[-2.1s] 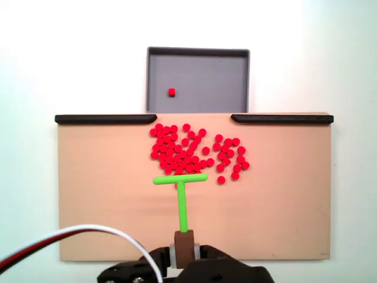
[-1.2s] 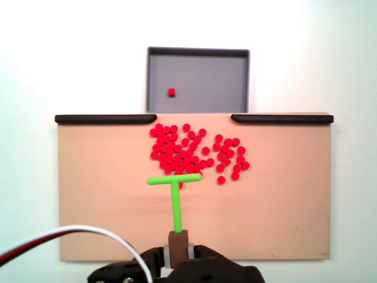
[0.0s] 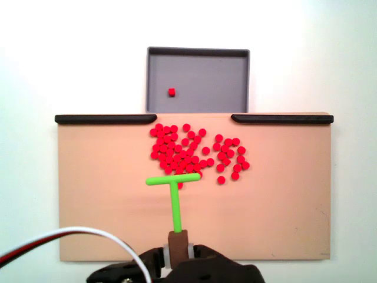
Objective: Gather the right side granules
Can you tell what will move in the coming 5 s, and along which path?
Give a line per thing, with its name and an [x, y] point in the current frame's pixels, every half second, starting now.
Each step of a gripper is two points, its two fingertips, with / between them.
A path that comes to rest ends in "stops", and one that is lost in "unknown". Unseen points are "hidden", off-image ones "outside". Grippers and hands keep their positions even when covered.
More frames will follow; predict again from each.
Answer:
green T-shaped pusher with brown handle: [176, 218] [174, 216] [198, 217] [241, 228] [274, 233] [298, 228] [310, 209] [304, 196] [297, 188] [289, 184] [284, 177]
black robot gripper: [166, 246]/[191, 245] [168, 247]/[192, 242] [200, 251]/[222, 240] [254, 260]/[271, 243] [291, 259]/[303, 238] [317, 249]/[326, 228] [327, 229]/[336, 209] [321, 216]/[330, 194] [313, 208]/[323, 186] [306, 204]/[315, 181] [300, 198]/[310, 174]

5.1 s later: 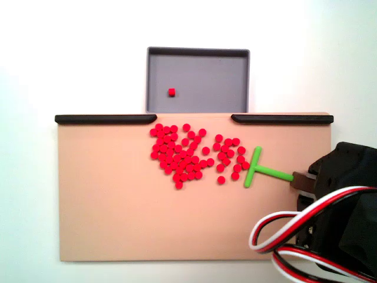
green T-shaped pusher with brown handle: [283, 175] [278, 172] [272, 169] [268, 166] [263, 163] [258, 160] [254, 159] [250, 158] [261, 163] [281, 172] [252, 194]
pile of red granules: [193, 154] [192, 154] [191, 154] [190, 154] [189, 154] [187, 154] stops
black robot gripper: [299, 196]/[309, 172] [294, 192]/[303, 168] [289, 188]/[298, 165] [284, 185]/[292, 162] [279, 182]/[287, 159] [274, 179]/[281, 156] [269, 177]/[276, 154] [265, 176]/[272, 153] [276, 183]/[285, 160] [297, 195]/[310, 173] [256, 221]/[276, 210]

